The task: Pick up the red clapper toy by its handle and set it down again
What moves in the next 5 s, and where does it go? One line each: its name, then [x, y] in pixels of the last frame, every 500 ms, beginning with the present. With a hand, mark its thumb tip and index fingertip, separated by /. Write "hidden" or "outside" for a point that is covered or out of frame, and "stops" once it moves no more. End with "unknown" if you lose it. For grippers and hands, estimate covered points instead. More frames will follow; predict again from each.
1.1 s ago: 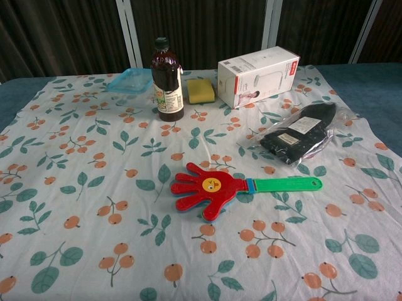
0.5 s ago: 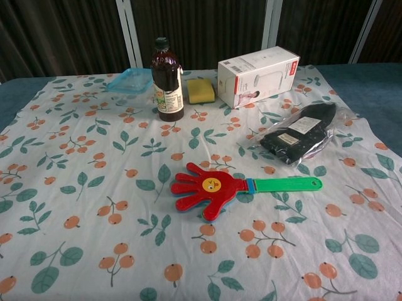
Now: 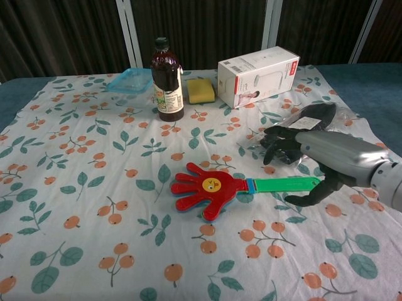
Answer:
red hand-shaped clapper toy with green handle: [232, 189] [232, 189] [232, 189] [232, 189] [226, 175] [217, 150] [309, 34] [219, 134] [271, 97] [310, 28] [244, 90]
five-fingered robot hand: [286, 199]/[266, 163] [274, 198]/[259, 174] [273, 197]/[260, 177] [269, 196]/[259, 180] [264, 181]/[255, 166] [256, 159]/[248, 144] [318, 70]/[312, 53] [264, 151]/[254, 134] [299, 108]/[290, 90] [325, 58]/[318, 40] [277, 122]/[271, 105]

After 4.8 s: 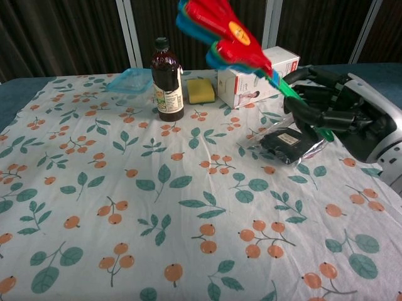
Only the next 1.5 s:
red hand-shaped clapper toy with green handle: [254, 59] [228, 137] [214, 185] [217, 189]
five-fingered robot hand: [286, 101]/[281, 83] [263, 154]/[256, 138] [265, 184]/[249, 151] [288, 182]/[263, 120]

